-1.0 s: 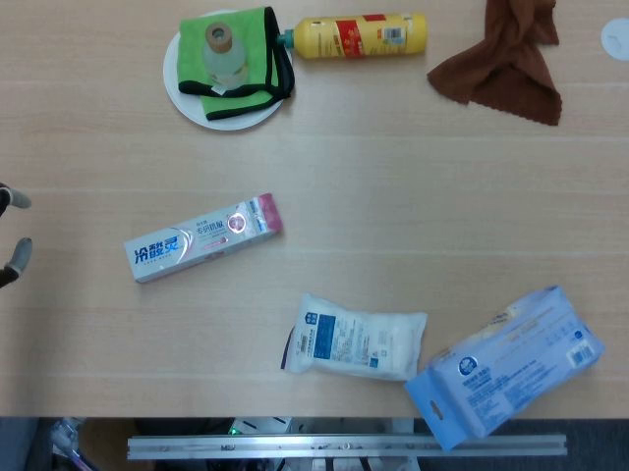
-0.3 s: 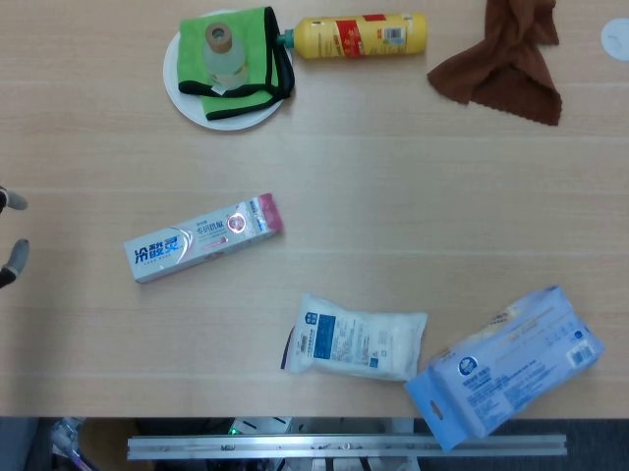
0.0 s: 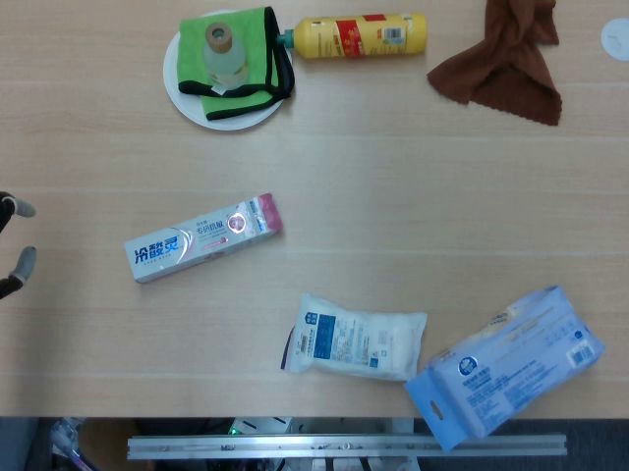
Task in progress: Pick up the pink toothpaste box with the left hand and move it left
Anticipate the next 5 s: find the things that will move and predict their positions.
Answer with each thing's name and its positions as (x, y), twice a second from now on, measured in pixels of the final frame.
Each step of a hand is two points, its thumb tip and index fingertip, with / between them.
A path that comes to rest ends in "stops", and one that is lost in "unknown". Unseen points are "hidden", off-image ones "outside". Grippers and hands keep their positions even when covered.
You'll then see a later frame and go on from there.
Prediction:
left robot hand: (30, 249)/(33, 213) (61, 251)/(64, 206) (111, 279)/(115, 199) (146, 286)/(154, 204) (167, 279)/(178, 198) (177, 271)/(188, 188) (184, 271)/(194, 189) (184, 276)/(193, 194) (186, 276)/(194, 208) (185, 273)/(192, 213) (182, 271)/(189, 210)

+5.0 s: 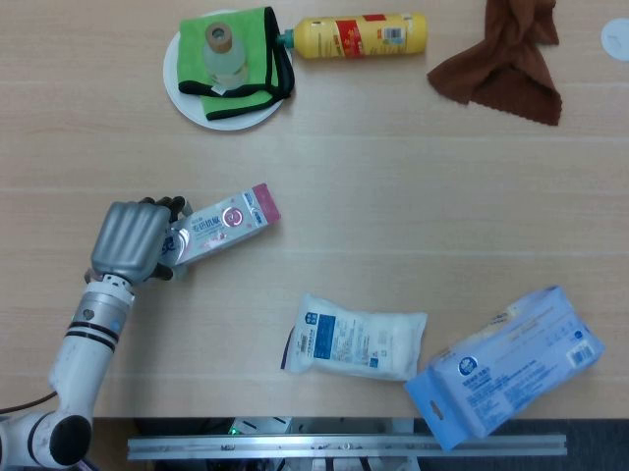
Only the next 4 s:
pink toothpaste box: (200, 233) (152, 203) (110, 190) (86, 180) (105, 191) (123, 192) (121, 220) (135, 235) (145, 239)
left robot hand: (182, 271)/(189, 210) (132, 238)/(147, 183) (110, 215)/(128, 177) (96, 201)/(117, 170) (91, 222)/(105, 173) (110, 231)/(112, 171) (104, 248)/(112, 193) (111, 261)/(122, 210) (109, 271)/(124, 204)

